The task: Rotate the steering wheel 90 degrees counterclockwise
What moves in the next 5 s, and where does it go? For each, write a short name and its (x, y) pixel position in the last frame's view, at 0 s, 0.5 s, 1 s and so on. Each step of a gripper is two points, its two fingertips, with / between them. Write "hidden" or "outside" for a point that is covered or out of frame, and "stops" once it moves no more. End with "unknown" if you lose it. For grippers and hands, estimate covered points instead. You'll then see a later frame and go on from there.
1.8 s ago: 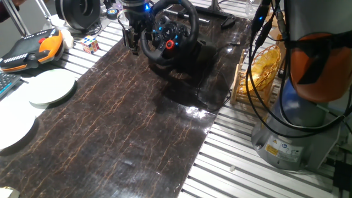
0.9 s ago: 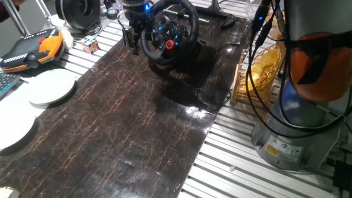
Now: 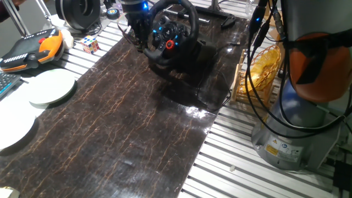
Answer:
black robot gripper: (140, 52)/(147, 47) (141, 51)/(147, 48) (141, 51)/(146, 49) (141, 51)/(145, 50) (140, 50)/(145, 49) (140, 50)/(145, 49) (141, 51)/(145, 50) (141, 52)/(146, 50) (144, 50)/(148, 48) (146, 47)/(150, 46) (146, 47)/(150, 46)

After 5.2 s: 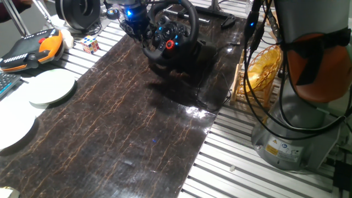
black robot gripper: (146, 47)/(150, 46) (147, 47)/(151, 45) (148, 45)/(152, 43) (148, 39)/(152, 37) (151, 32)/(155, 30) (154, 29)/(158, 27) (157, 27)/(161, 25) (157, 25)/(161, 23) stops

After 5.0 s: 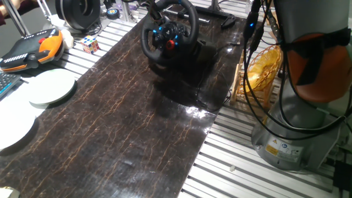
black robot gripper: (158, 25)/(163, 23) (147, 30)/(153, 28) (146, 34)/(153, 32) (147, 34)/(153, 32) (147, 33)/(154, 31) (152, 28)/(158, 26) (155, 27)/(161, 25) (158, 26)/(164, 24) (160, 22)/(166, 20) (162, 17)/(168, 14) (163, 12)/(169, 10)

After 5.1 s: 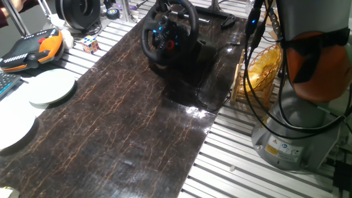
black robot gripper: (163, 12)/(169, 10) (161, 11)/(168, 9) (161, 10)/(168, 8) (161, 10)/(168, 8) (161, 9)/(168, 7) (160, 11)/(167, 8) (160, 11)/(167, 8) (161, 9)/(168, 7) (161, 6)/(169, 4) stops

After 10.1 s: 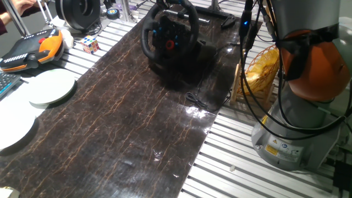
black robot gripper: (163, 10)/(167, 7) (164, 9)/(168, 6) (165, 9)/(170, 6) (164, 10)/(168, 6) (162, 10)/(167, 7) (162, 10)/(166, 7) (161, 12)/(165, 8) (158, 13)/(163, 10) (156, 14)/(161, 11) (154, 16)/(159, 13) (151, 19)/(156, 16)

